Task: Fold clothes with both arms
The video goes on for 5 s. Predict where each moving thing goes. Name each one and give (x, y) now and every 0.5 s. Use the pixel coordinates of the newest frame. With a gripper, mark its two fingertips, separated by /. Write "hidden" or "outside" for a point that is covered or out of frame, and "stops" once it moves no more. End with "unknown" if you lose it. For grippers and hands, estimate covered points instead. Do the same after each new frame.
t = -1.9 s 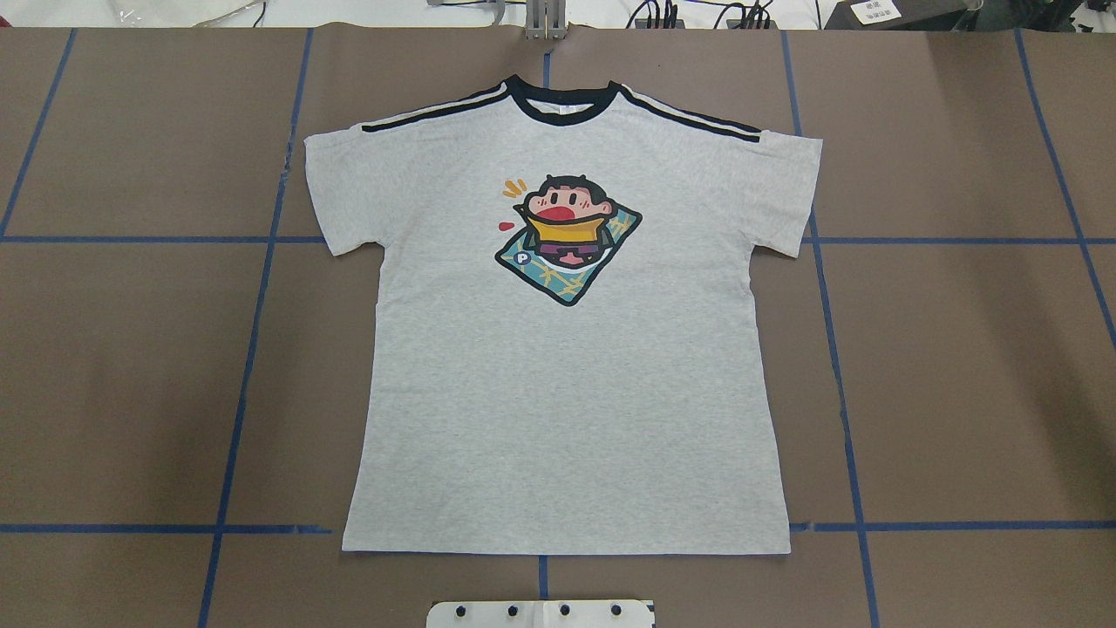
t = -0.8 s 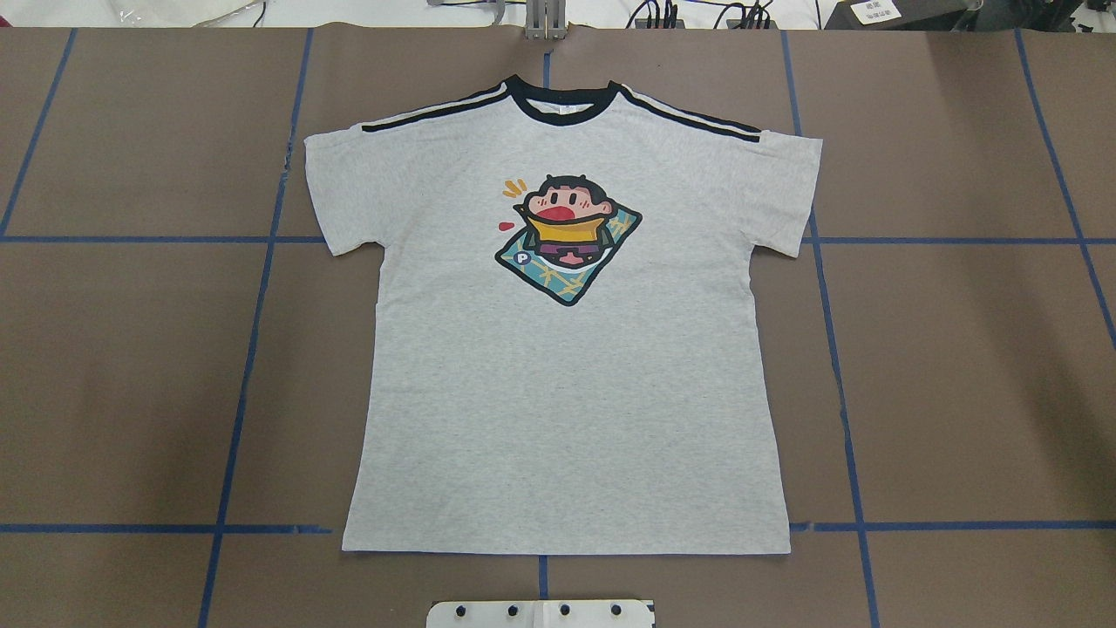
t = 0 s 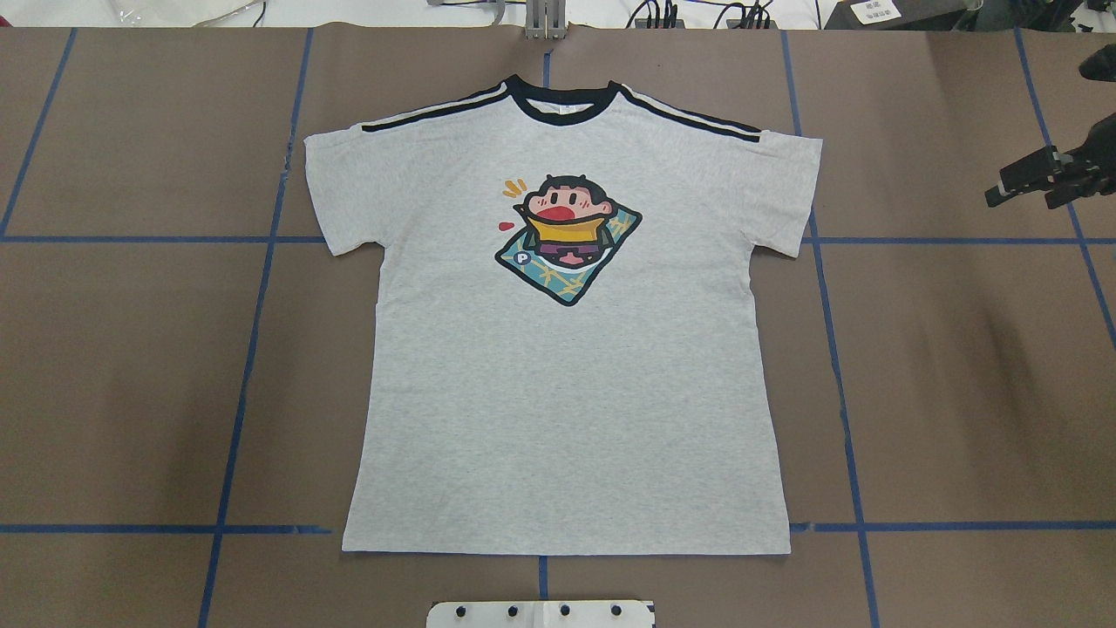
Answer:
robot's left gripper: outside outside outside outside outside outside outside outside outside outside/(28, 142) (139, 128)/(191, 127)
robot's right gripper: (985, 198)/(1041, 200) (876, 139)/(930, 149) (826, 126)/(876, 139) (802, 125)/(845, 138) (799, 136)/(824, 143) (805, 139)/(805, 139) (729, 127)/(729, 127) (666, 120)/(667, 120) (656, 122)/(665, 127) (649, 130)/(698, 156) (706, 170)/(760, 200)

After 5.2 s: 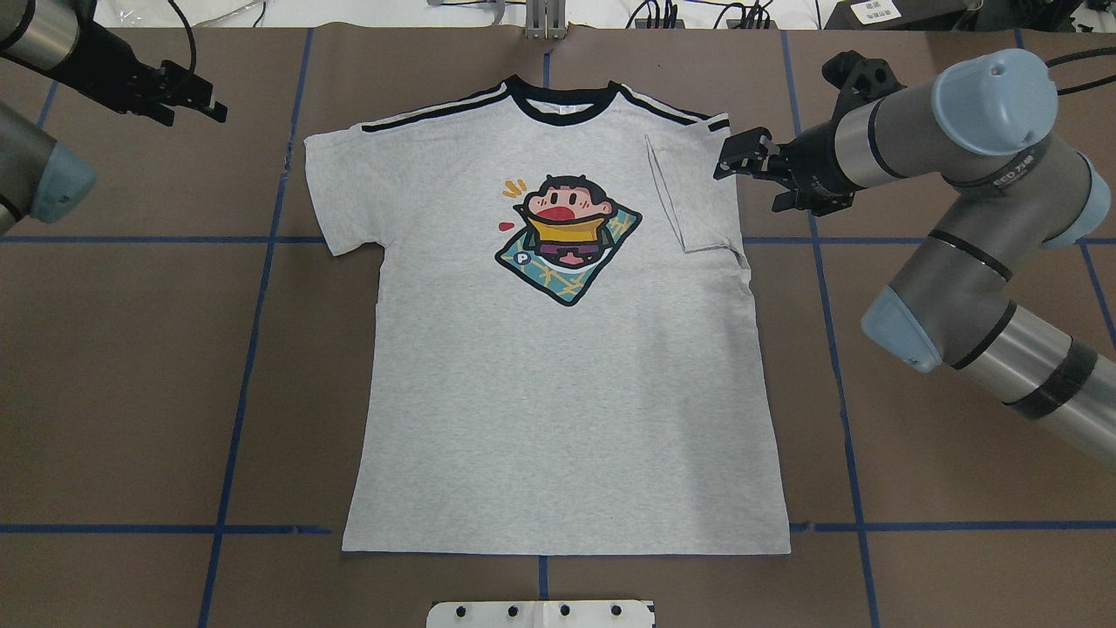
robot's left gripper: (181, 121)/(230, 118) (265, 125)/(304, 125) (288, 136)/(317, 136) (302, 148)/(327, 148) (313, 148)/(318, 148) (345, 129)/(345, 129) (427, 126)/(428, 126) (456, 118)/(457, 117) (452, 113)/(479, 105) (427, 156)/(464, 147) (414, 182)/(450, 174)
robot's right gripper: (719, 174)/(773, 204) (731, 176)/(784, 206) (732, 177)/(786, 206) (732, 176)/(785, 206) (732, 176)/(785, 205) (734, 178)/(788, 207) (736, 179)/(789, 208) (735, 178)/(788, 206) (728, 177)/(781, 208) (720, 283)/(774, 321) (718, 389)/(768, 436)

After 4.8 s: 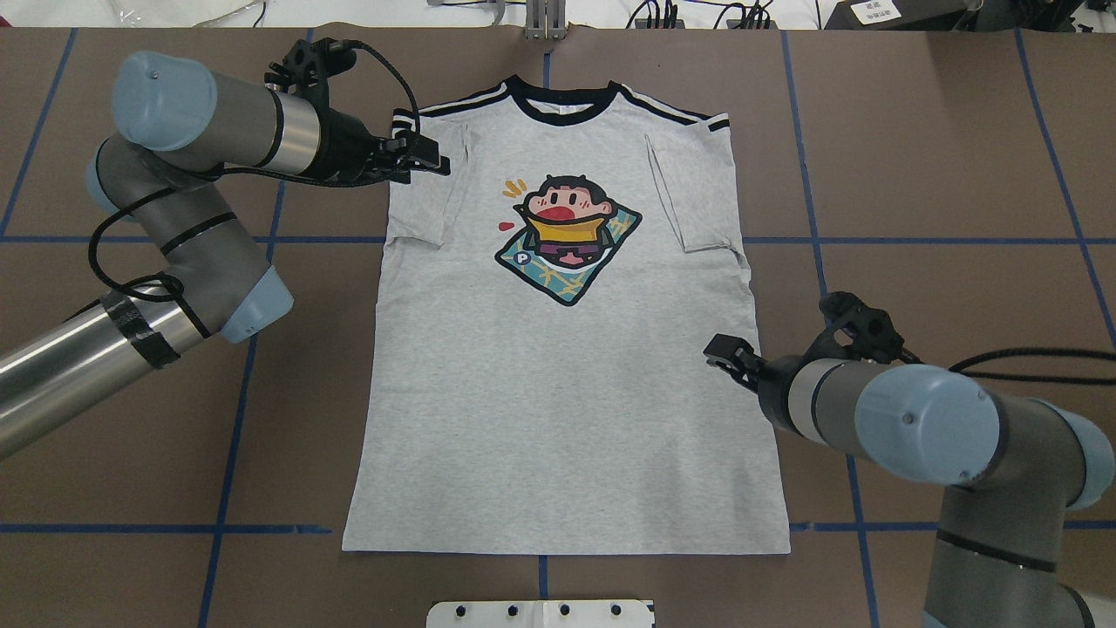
robot's left gripper: (413, 177)/(449, 168) (418, 185)/(455, 177) (420, 186)/(457, 177) (423, 189)/(460, 181) (420, 193)/(457, 185) (421, 197)/(458, 188) (430, 301)/(468, 286) (371, 446)/(414, 429) (340, 519)/(385, 496) (337, 552)/(377, 531) (339, 560)/(373, 542)
robot's right gripper: (715, 359)/(769, 403) (731, 426)/(773, 473) (748, 493)/(785, 539) (758, 517)/(797, 563) (763, 523)/(796, 563) (775, 551)/(775, 552) (766, 543)/(767, 544) (765, 536)/(766, 536) stops

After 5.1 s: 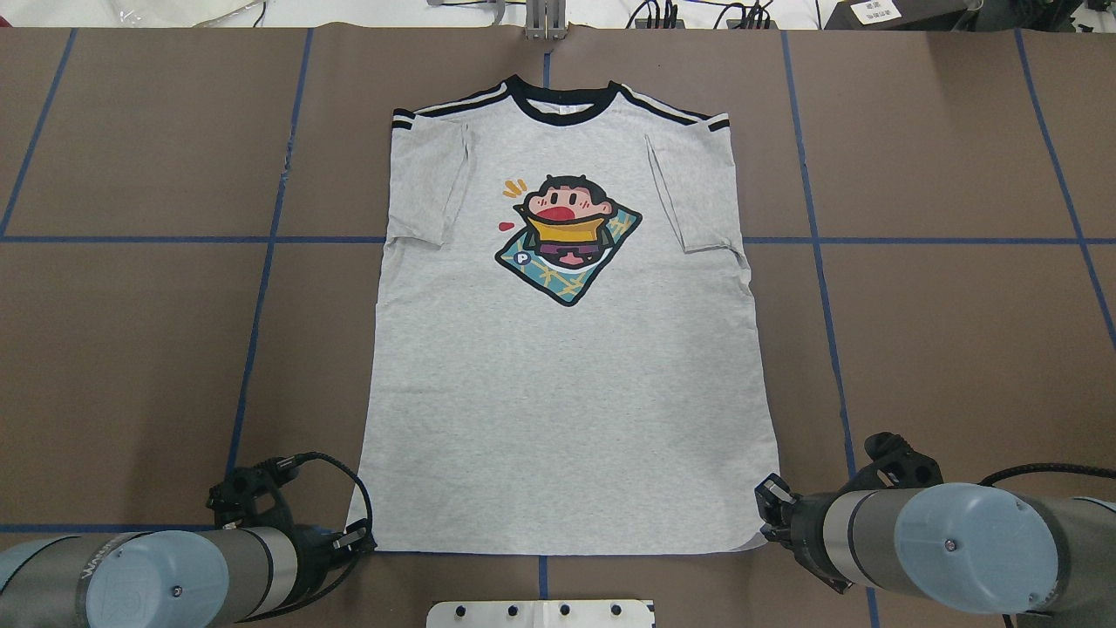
grey cartoon T-shirt: (565, 331) (565, 331) (568, 346) (568, 349) (566, 288) (562, 259) (559, 245) (558, 240) (557, 232) stops
robot's left gripper: (340, 560)/(372, 543) (362, 552)/(363, 552) (383, 583)/(383, 582) (380, 546)/(381, 546) (389, 333)/(389, 332) (383, 216)/(384, 216) (379, 182)/(379, 181) (377, 169)/(378, 169) (379, 165)/(379, 165) (350, 145)/(367, 141) (341, 133)/(363, 128)
robot's right gripper: (769, 529)/(769, 530) (769, 529)/(770, 530) (779, 551)/(780, 552) (792, 497)/(793, 498) (760, 308)/(761, 308) (726, 195)/(727, 196) (721, 150)/(722, 151) (718, 140)/(719, 140) (718, 138)/(719, 138) (717, 133)/(721, 137) (700, 109)/(734, 144)

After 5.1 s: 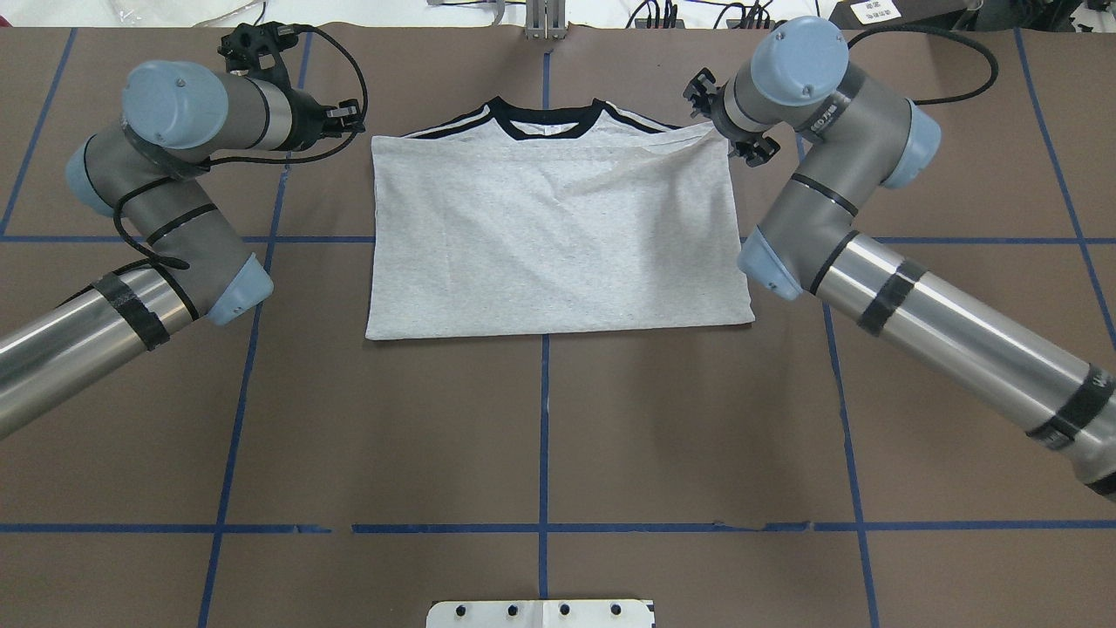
grey cartoon T-shirt: (556, 227) (556, 227) (556, 227) (556, 227) (567, 246) (593, 291) (618, 335) (637, 401) (642, 440) stops
robot's left gripper: (341, 132)/(363, 127) (340, 133)/(364, 127) (339, 133)/(363, 127) (339, 135)/(364, 128) (336, 138)/(362, 131) (340, 140)/(365, 133) (373, 168)/(398, 159) (402, 266)/(430, 249) (416, 378)/(447, 356) (400, 412)/(435, 389) (406, 409)/(435, 391)
robot's right gripper: (699, 119)/(733, 155) (715, 222)/(747, 261) (722, 273)/(756, 315) (730, 287)/(762, 327) (735, 304)/(748, 322) (739, 312)/(741, 313) (766, 434)/(767, 435) outside outside (741, 542)/(794, 606) (731, 463)/(783, 532)

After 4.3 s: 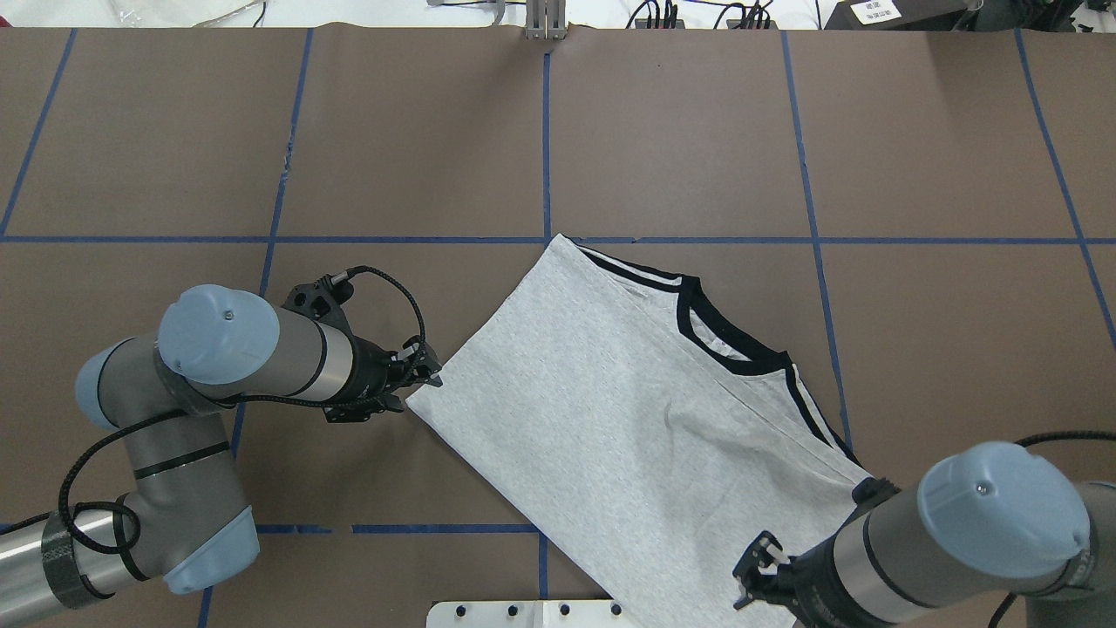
grey cartoon T-shirt: (642, 440) (642, 440) (642, 440) (641, 439) (640, 437) (620, 408) (588, 362) (559, 323) stops
robot's left gripper: (404, 402)/(439, 379) (403, 415)/(436, 394) (407, 407)/(434, 391) (409, 403)/(427, 392) (413, 392)/(414, 392) (406, 313)/(408, 312) (432, 164)/(433, 163) (459, 123)/(460, 122) (457, 129)/(470, 124) (432, 153)/(456, 143) (422, 159)/(448, 148)
robot's right gripper: (742, 610)/outside (739, 502)/(795, 574) (730, 449)/(780, 516) (729, 441)/(779, 506) (723, 434)/(773, 499) (721, 428)/(770, 494) (716, 385)/(762, 449) (675, 332)/(721, 390) (636, 350)/(693, 395) (628, 416)/(699, 429) (621, 428)/(689, 430)

